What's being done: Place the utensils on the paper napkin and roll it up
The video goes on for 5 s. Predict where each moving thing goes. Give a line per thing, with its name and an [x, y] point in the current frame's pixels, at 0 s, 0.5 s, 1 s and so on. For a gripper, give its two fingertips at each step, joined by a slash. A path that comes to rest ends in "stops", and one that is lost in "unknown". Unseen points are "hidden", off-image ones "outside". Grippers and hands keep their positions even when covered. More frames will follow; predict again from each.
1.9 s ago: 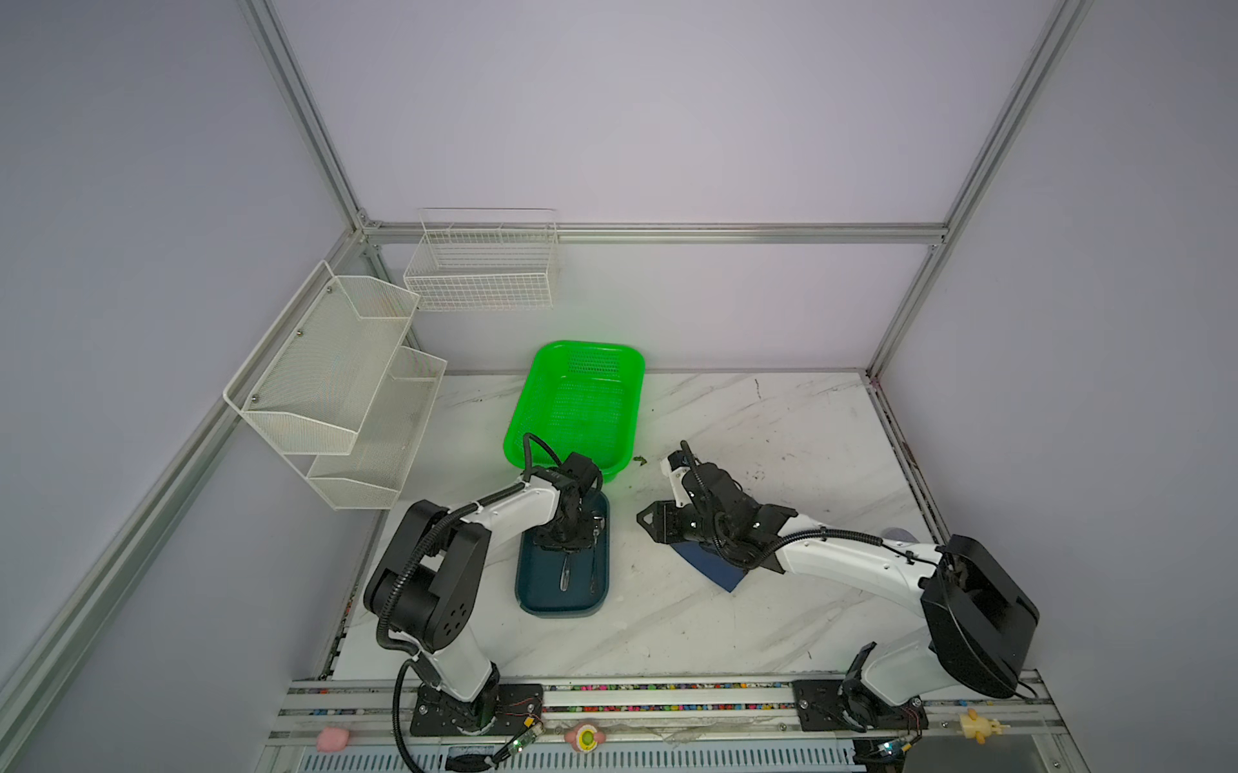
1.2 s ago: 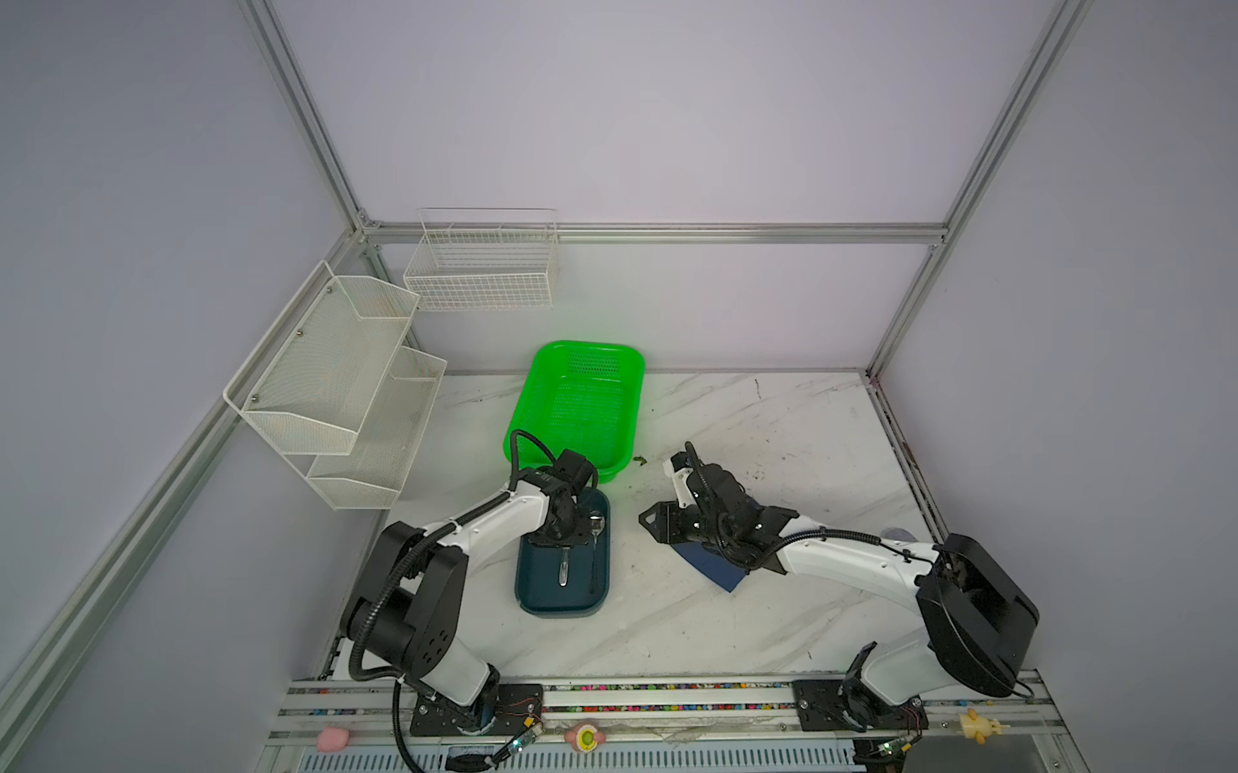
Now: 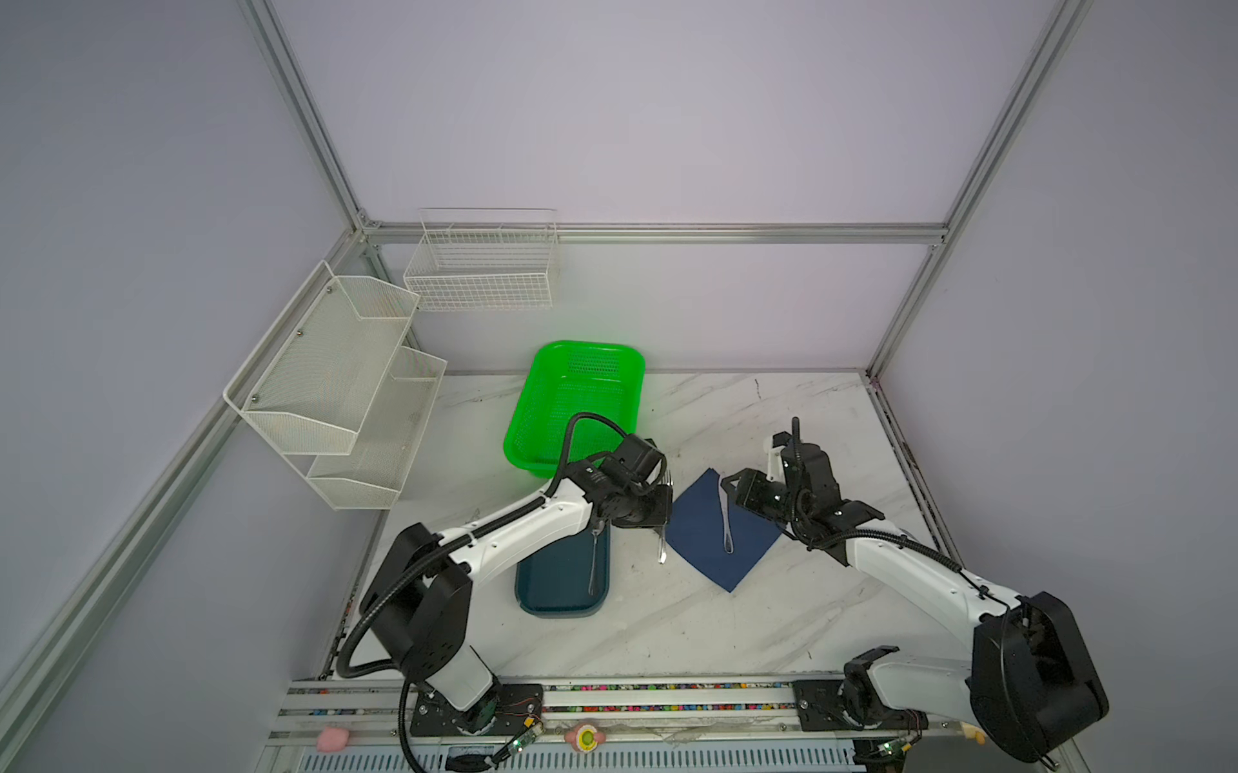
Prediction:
silver fork: [665, 520] [703, 518] [716, 516] [716, 516] [716, 516] [716, 516] [716, 516] [716, 516] hidden [716, 516] [716, 516]
robot's left gripper: [665, 515]/[666, 515] [708, 513]/[709, 513] [719, 511]/[720, 511] [718, 514]/[720, 514] [714, 512]/[719, 511] [712, 483]/[721, 482] [637, 464]/[650, 465] [582, 502]/[594, 499] [568, 519]/[580, 515] [576, 549]/[587, 546] [583, 556]/[597, 554]
robot's right gripper: [723, 482]/[738, 489] [740, 493]/[753, 502] [747, 477]/[760, 485] [747, 478]/[761, 485] [745, 480]/[759, 488] [761, 459]/[788, 469] [755, 446]/[770, 461] [680, 460]/[698, 467] [614, 507]/[639, 506] [609, 532]/[634, 533] [611, 528]/[636, 530]

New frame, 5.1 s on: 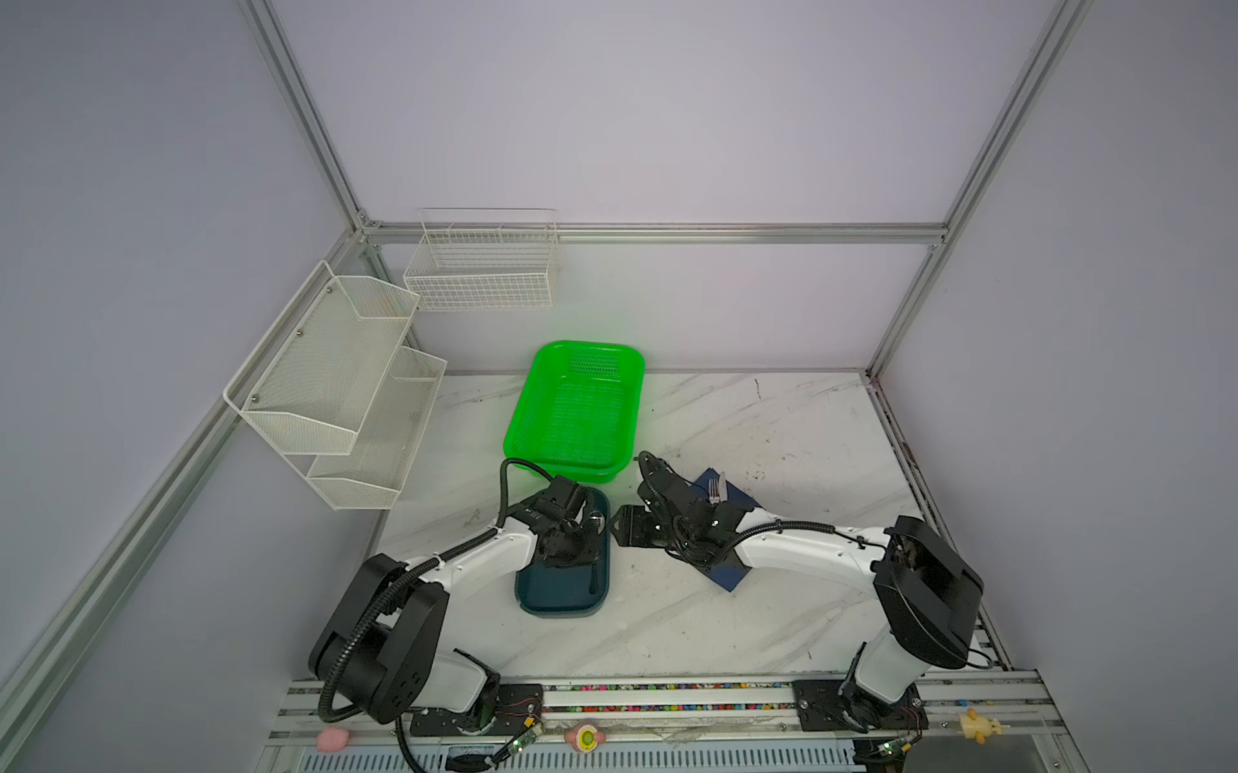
silver spoon: [594, 551] [594, 551] [587, 553] [580, 552] [580, 551] [580, 551] [579, 551] [577, 551] [588, 545] [607, 532] [651, 520]
robot's left gripper: [584, 555]/[598, 553] [585, 552]/[599, 551] [584, 548]/[588, 548] [576, 549]/[583, 549] [582, 544]/[587, 545] [585, 545]/[586, 545] [582, 538]/[583, 538] [581, 541]/[582, 540] [590, 532]/[591, 532] [609, 520]/[610, 520] [652, 510]/[653, 510]
robot's right gripper: [609, 525]/[634, 527] [616, 527]/[642, 529] [618, 525]/[644, 529] [613, 521]/[639, 525] [616, 523]/[641, 528] [622, 521]/[647, 525] [637, 508]/[664, 514] [645, 500]/[671, 508] [652, 496]/[679, 505] [675, 486]/[701, 498] [698, 484]/[724, 497]

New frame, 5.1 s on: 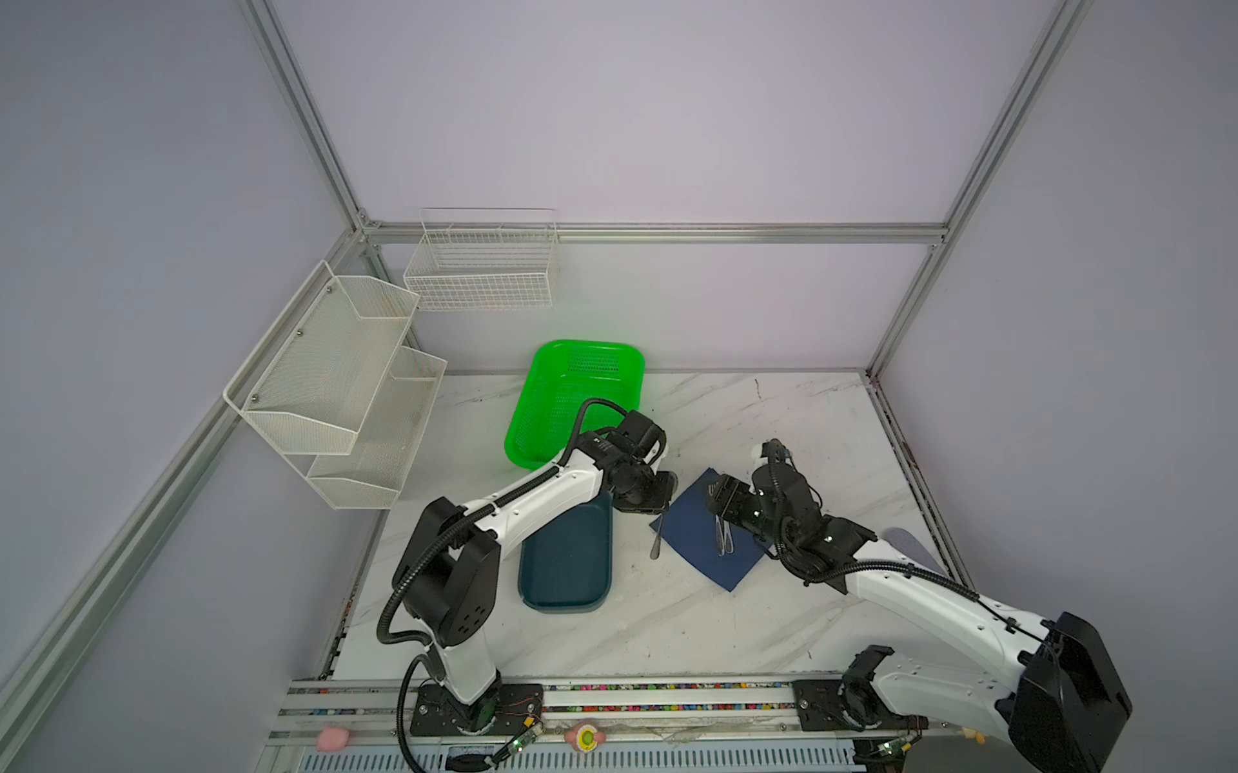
silver spoon: [662, 518] [691, 515] [701, 516] stops
robot's left gripper: [666, 508]/[667, 509] [696, 510]/[697, 510] [702, 512]/[703, 512] [705, 511]/[706, 511] [708, 511]/[710, 510] [707, 511]/[711, 510] [704, 511]/[708, 510] [704, 511]/[707, 510] [706, 512]/[711, 511] [700, 484]/[708, 483] [671, 502]/[683, 504]
robot's right gripper: [703, 483]/[729, 496] [742, 469]/[769, 487] [726, 488]/[752, 505] [726, 491]/[751, 510] [729, 491]/[753, 510] [729, 490]/[754, 510] [733, 487]/[757, 506] [733, 488]/[757, 508] [736, 488]/[760, 508] [753, 497]/[779, 518] [745, 543]/[769, 561]

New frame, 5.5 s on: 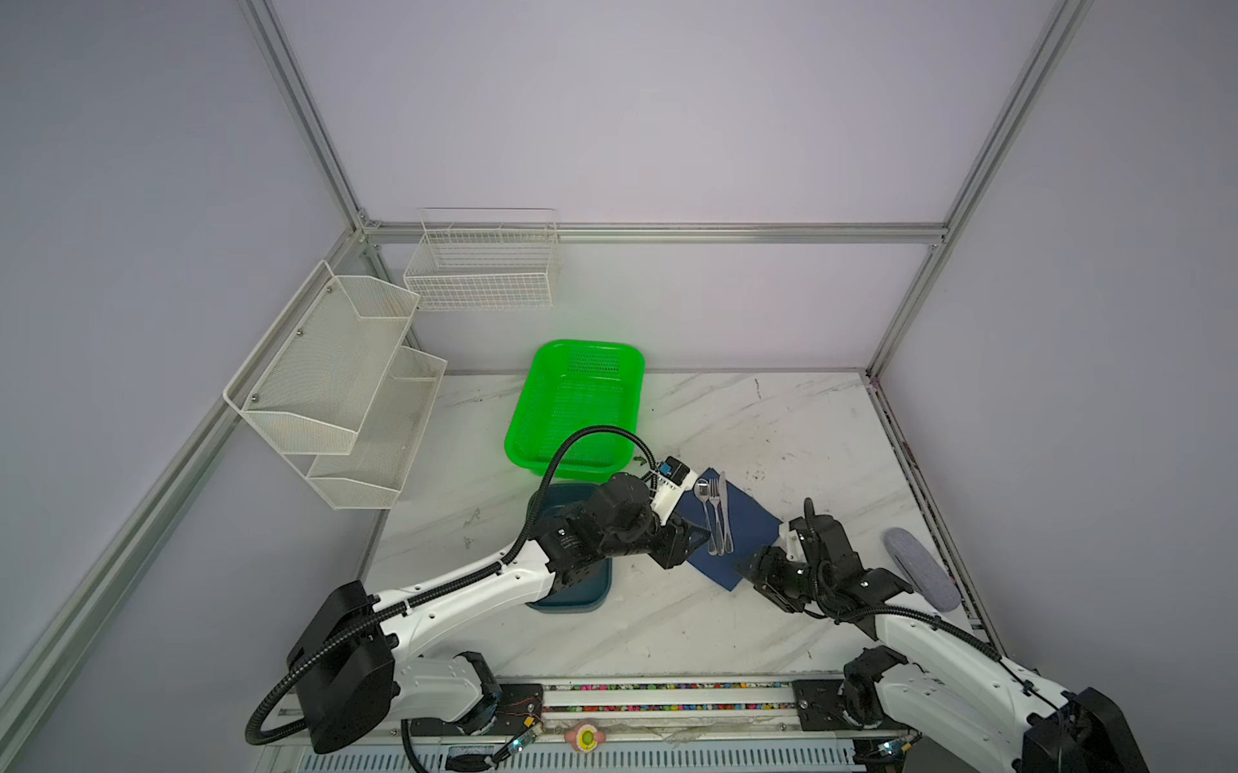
robot's left gripper: [692, 522]/[708, 534] [700, 550]/[714, 572] [694, 564]/[703, 593] [696, 560]/[706, 589] [704, 566]/[708, 579] [707, 564]/[714, 580] [712, 564]/[716, 572] [722, 538]/[725, 542] [715, 545]/[720, 551] [705, 526]/[715, 533] [729, 532]/[730, 533]
robot's right gripper: [735, 566]/[754, 585] [730, 566]/[745, 584] [726, 548]/[739, 566] [727, 546]/[739, 565] [729, 542]/[741, 561] [733, 542]/[745, 562] [737, 533]/[751, 553] [739, 548]/[754, 563] [731, 556]/[739, 564] [723, 532]/[731, 541] [723, 531]/[733, 541]

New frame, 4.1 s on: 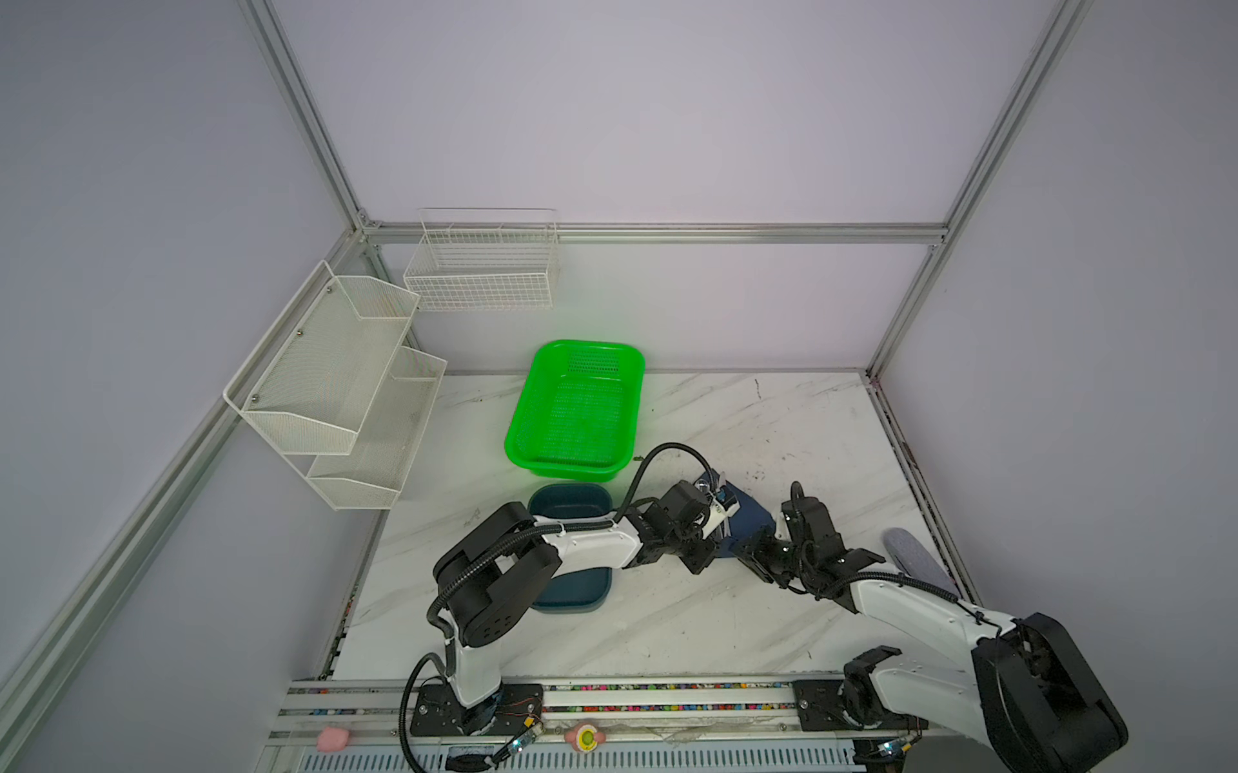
robot's left gripper: [714, 543]/[720, 549] [709, 520]/[717, 526] [726, 534]/[726, 535] [709, 546]/[709, 546] [701, 551]/[702, 552] [701, 551]/[702, 552] [701, 552]/[701, 552] [700, 551]/[701, 552] [697, 545]/[700, 547] [691, 555]/[693, 556] [687, 556]/[692, 557]

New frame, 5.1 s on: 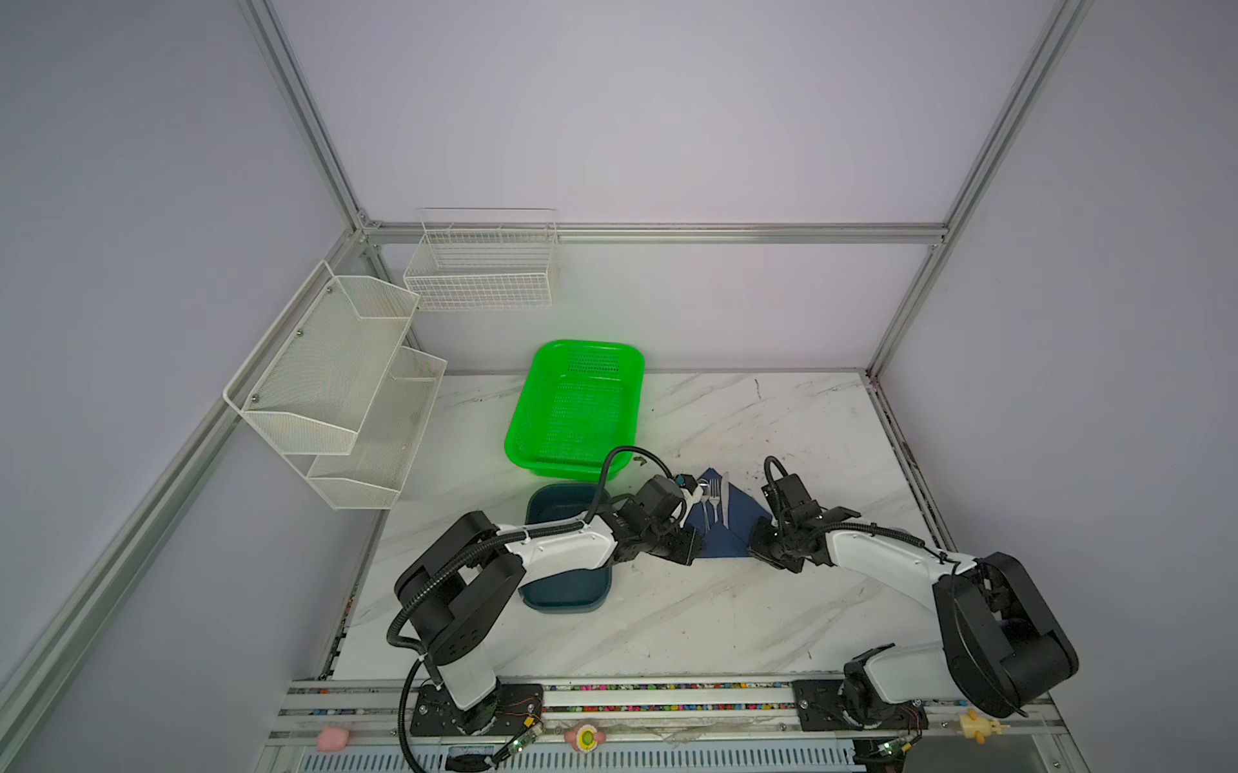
robot's left gripper: [698, 548]/[704, 549] [730, 547]/[734, 548] stops
robot's right gripper: [753, 548]/[760, 552] [753, 548]/[760, 552] [753, 548]/[760, 552] [753, 548]/[760, 552] [753, 547]/[760, 551] [777, 528]/[789, 538] [769, 532]/[781, 544] [759, 525]/[768, 536] [757, 538]/[765, 552] [760, 530]/[768, 543] [759, 513]/[766, 525]

